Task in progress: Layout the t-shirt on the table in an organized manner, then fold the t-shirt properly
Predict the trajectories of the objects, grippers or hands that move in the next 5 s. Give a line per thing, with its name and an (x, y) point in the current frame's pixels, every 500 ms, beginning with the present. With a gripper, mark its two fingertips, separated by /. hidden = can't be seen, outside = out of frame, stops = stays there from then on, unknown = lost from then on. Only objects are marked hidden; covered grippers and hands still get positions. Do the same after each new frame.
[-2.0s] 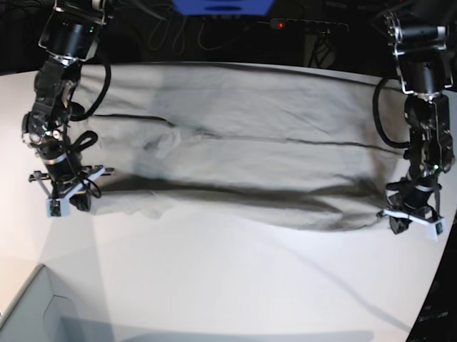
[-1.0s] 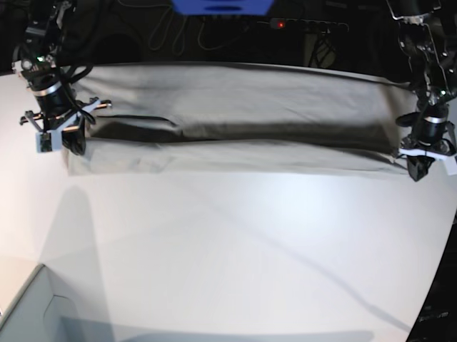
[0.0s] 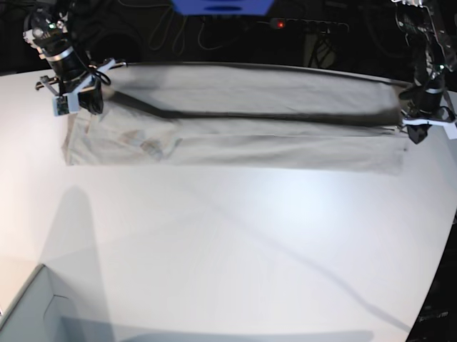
grey t-shirt: (232, 117) (232, 117) (232, 117) (232, 117) (232, 117) (231, 117) (216, 122) (194, 121) (184, 120) (180, 120) (179, 120)
robot's left gripper: (417, 139)/(416, 140) (414, 133)/(413, 134) (426, 120)/(410, 137) (421, 119)/(406, 136) (406, 125)/(389, 139) (395, 133)/(393, 134) (371, 160)/(368, 161) (248, 145)/(245, 146) (200, 138)/(197, 138) (193, 137)/(190, 137) (188, 146)/(185, 146)
robot's right gripper: (100, 111)/(100, 111) (105, 94)/(104, 94) (105, 98)/(104, 98) (105, 98)/(104, 98) (105, 98)/(104, 98) (106, 101)/(106, 101) (108, 107)/(107, 107) stops

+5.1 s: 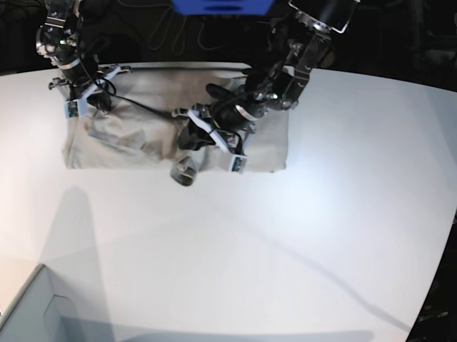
grey t-shirt: (179, 120) (179, 120) (179, 121) (179, 121) (179, 121) (179, 121) (179, 121) (180, 121) (185, 122) (210, 122) (231, 122)
robot's left gripper: (189, 144)/(186, 144) (177, 133)/(157, 126) (230, 145)/(211, 140) (174, 118)/(157, 105) (198, 150)/(179, 137) (322, 156)/(303, 157) (320, 154)/(301, 155) (317, 153)/(299, 155) (311, 157)/(293, 160) stops
robot's right gripper: (108, 107)/(107, 107) (108, 107)/(107, 107) (109, 107)/(104, 107) (107, 114)/(100, 115) (81, 127)/(61, 126) (91, 132)/(67, 130) (87, 127)/(65, 124) (86, 128)/(83, 128) (92, 144)/(89, 144) (175, 147)/(171, 149) (259, 137)/(256, 140)

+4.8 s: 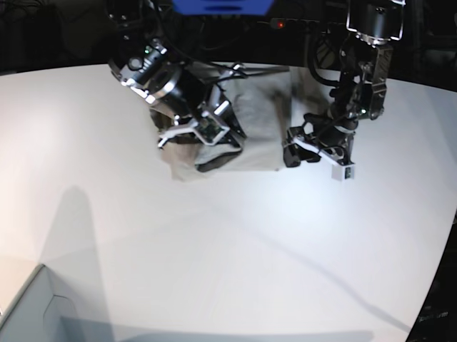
grey t-shirt: (227, 121) (239, 123) (243, 124) stops
robot's left gripper: (308, 159)/(290, 163) (335, 160)/(317, 163) (323, 146)/(312, 147) (310, 148)/(305, 148) (364, 142)/(354, 143) (378, 140)/(368, 143) (369, 150)/(360, 152) (370, 151)/(360, 152) (370, 150)/(360, 152) (376, 176)/(351, 178) (308, 170)/(273, 168)
robot's right gripper: (241, 136)/(237, 139) (271, 143)/(268, 147) (276, 144)/(273, 147) (285, 145)/(283, 148) (280, 135)/(278, 139) (301, 141)/(286, 169) (221, 124)/(199, 147) (251, 107)/(233, 131) (285, 59)/(276, 87) (245, 105)/(229, 131) (230, 120)/(212, 144)

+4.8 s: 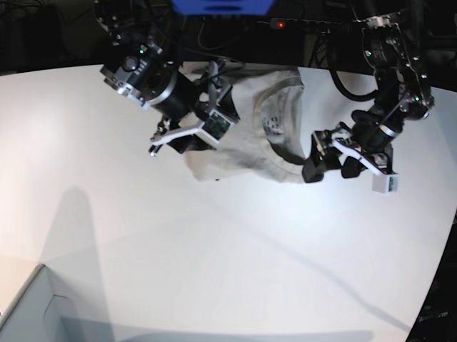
grey t-shirt: (243, 122) (243, 121) (243, 121) (243, 121) (242, 120) (240, 121) (238, 121) (242, 121) (233, 126) (205, 140) (180, 138)
robot's left gripper: (344, 174)/(310, 177) (303, 171)/(273, 172) (315, 164)/(292, 169) (334, 149)/(309, 152) (299, 132)/(273, 133) (289, 123)/(275, 125) (284, 127)/(282, 127) (288, 125)/(286, 125) (289, 140)/(287, 140) (238, 180)/(237, 179) (174, 184)/(173, 183)
robot's right gripper: (233, 120)/(214, 144) (230, 119)/(211, 142) (229, 118)/(210, 142) (203, 129)/(183, 150) (200, 131)/(178, 152) (200, 130)/(178, 151) (200, 123)/(180, 143) (201, 124)/(181, 144) (199, 128)/(179, 148) (127, 147)/(103, 160) (63, 135)/(40, 141)

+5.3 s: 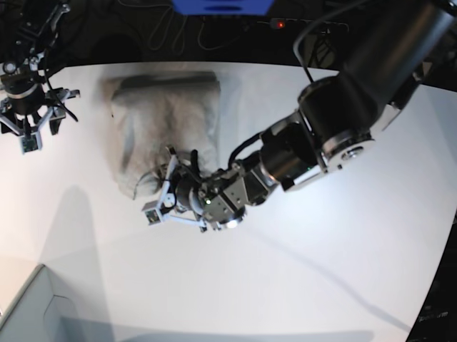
robot's left gripper: (170, 186)/(169, 185) (170, 183)/(169, 181) (174, 223)/(163, 203) (241, 267)/(222, 259) (367, 193)/(349, 195) (388, 150)/(371, 154) (380, 105)/(373, 105) (357, 13)/(357, 13) outside (303, 4)/(303, 4) (296, 8)/(296, 8)
robot's right gripper: (54, 131)/(31, 136) (60, 132)/(36, 137) (60, 132)/(37, 137) (85, 136)/(62, 142) (120, 127)/(119, 127) (140, 110)/(139, 111) (90, 101)/(89, 102) (129, 6)/(128, 6) outside outside (100, 3)/(99, 3)

